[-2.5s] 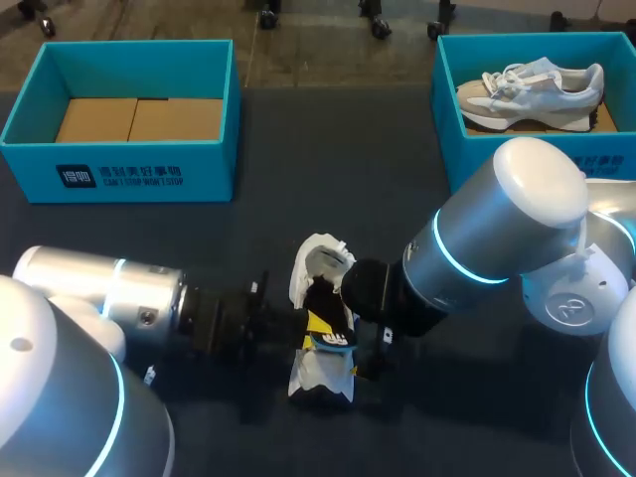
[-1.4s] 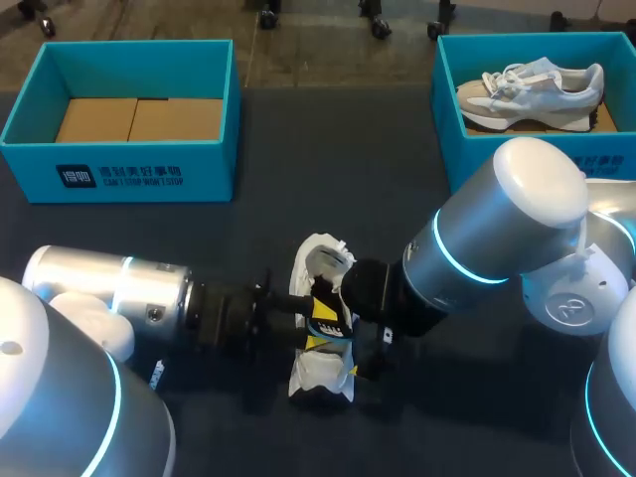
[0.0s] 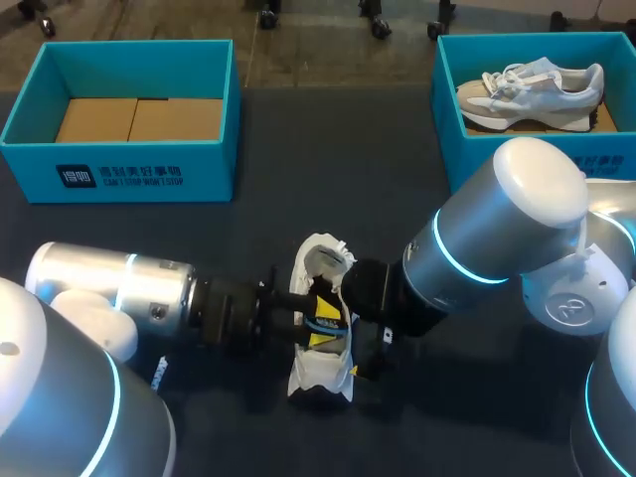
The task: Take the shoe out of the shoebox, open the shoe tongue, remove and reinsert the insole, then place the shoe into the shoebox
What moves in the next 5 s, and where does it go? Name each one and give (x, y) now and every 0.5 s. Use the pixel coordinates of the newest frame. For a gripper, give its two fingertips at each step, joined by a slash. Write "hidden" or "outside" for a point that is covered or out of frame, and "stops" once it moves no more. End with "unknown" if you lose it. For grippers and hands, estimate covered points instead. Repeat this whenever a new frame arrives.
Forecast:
robot's left gripper: (339, 318)/(335, 334) (334, 325)/(333, 329) (339, 313)/(331, 336) (328, 327)/(324, 337) (335, 332)/(333, 336) (329, 311)/(315, 334) (309, 307)/(291, 328) (293, 288)/(272, 302) (281, 279)/(267, 285) (277, 278)/(276, 278) (299, 300)/(298, 300)
robot's right gripper: (356, 374)/(365, 324) (356, 374)/(365, 324) (356, 374)/(365, 324) (356, 374)/(365, 324) (356, 374)/(365, 324) (356, 374)/(365, 324) (380, 370)/(383, 320) (434, 357)/(432, 307) (450, 354)/(447, 302) (451, 354)/(447, 302) (469, 352)/(463, 301)

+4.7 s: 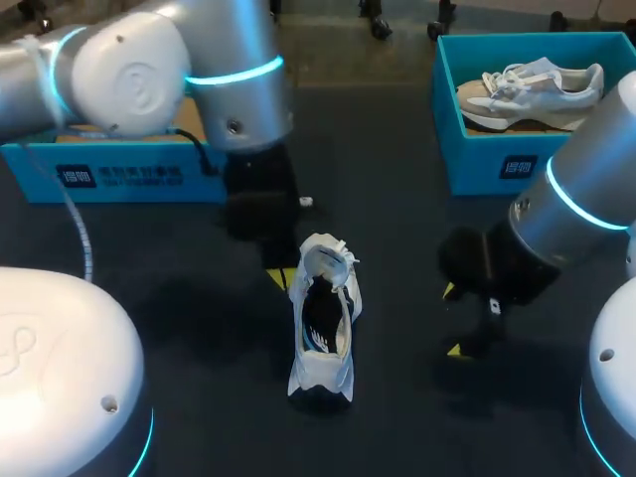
robot's left gripper: (287, 284)/(286, 284) (304, 299)/(303, 299) (307, 305)/(306, 305) (309, 317)/(308, 317) (305, 331)/(304, 331) (314, 341)/(313, 341) (303, 336)/(302, 335) (315, 325)/(314, 324) (311, 318)/(311, 318) (319, 331)/(319, 331) (309, 341)/(308, 340)
robot's right gripper: (454, 355)/(450, 304) (474, 353)/(468, 301) stops

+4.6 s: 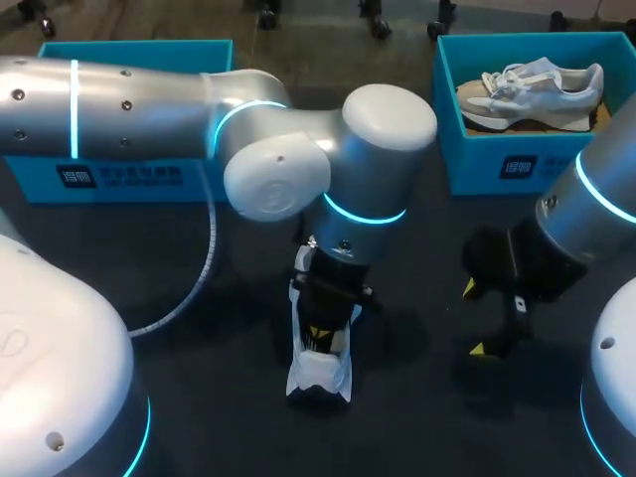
robot's left gripper: (319, 331)/(318, 331) (312, 343)/(311, 343) (316, 332)/(316, 331) (306, 322)/(305, 322) (307, 325)/(306, 325) (300, 317)/(299, 316) (299, 326)/(298, 325) (312, 333)/(311, 333) (311, 325)/(311, 325) (320, 347)/(319, 346) (317, 349)/(316, 348)

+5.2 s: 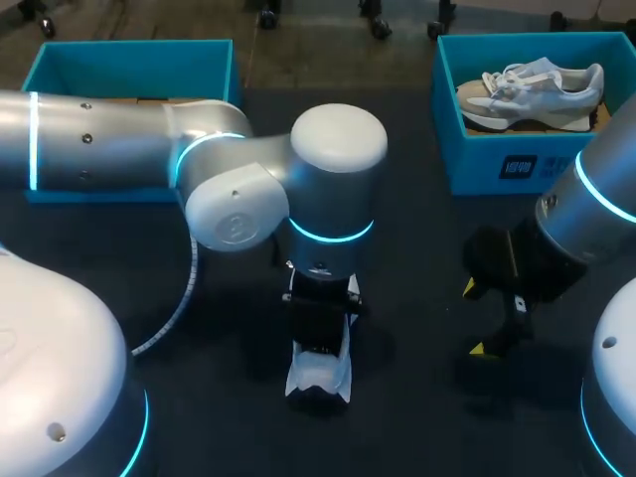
robot's left gripper: (316, 342)/(315, 342) (318, 352)/(318, 352) (322, 338)/(321, 337) (322, 320)/(321, 320) (336, 325)/(301, 322) (349, 312)/(294, 309) (351, 288)/(296, 286) (348, 244)/(292, 244) (330, 240)/(306, 240) (322, 280)/(302, 280) (325, 271)/(307, 271)

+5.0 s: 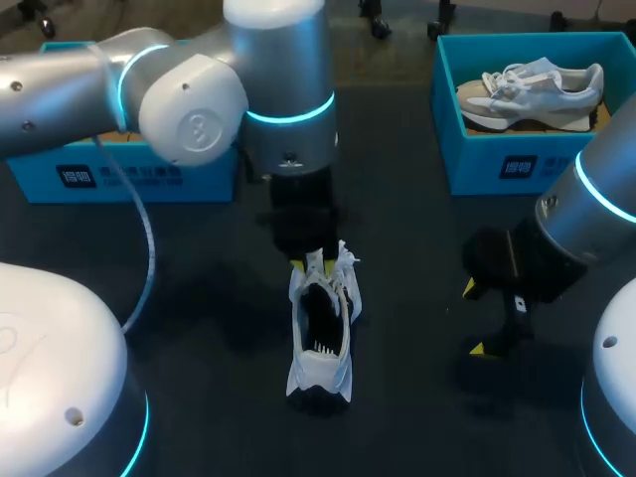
white sneaker with black logo: (324, 320) (324, 320) (324, 320) (324, 320) (324, 320) (324, 320) (324, 320) (324, 320) (324, 320) (325, 318) (328, 307)
robot's left gripper: (325, 271)/(307, 271) (325, 282)/(309, 283) (331, 273)/(279, 274) (335, 282)/(274, 288) (324, 271)/(267, 290) (325, 294)/(281, 325) (329, 311)/(305, 354) (328, 341)/(312, 393) (316, 340)/(304, 390) (323, 358)/(317, 395) (322, 378)/(321, 386)

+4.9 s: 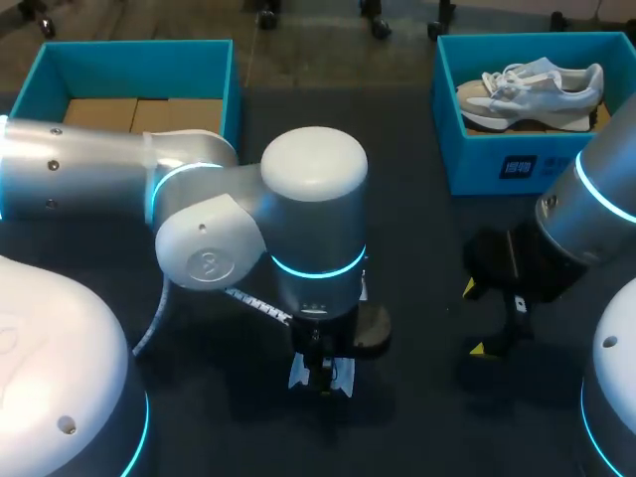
white sneaker with black logo: (328, 315) (330, 275) (303, 198) (295, 135) (252, 101) (208, 67) (165, 33) (140, 30) (118, 35) (114, 43) (125, 53)
robot's left gripper: (324, 379)/(323, 390) (316, 350)/(315, 356) (286, 266)/(285, 271) (278, 192)/(277, 196) (271, 175)/(270, 179) (206, 85)/(205, 88) (143, 64)/(142, 67) (108, 59)/(106, 61) (77, 62)/(75, 64) (54, 67)/(49, 69) (29, 60)/(23, 60)

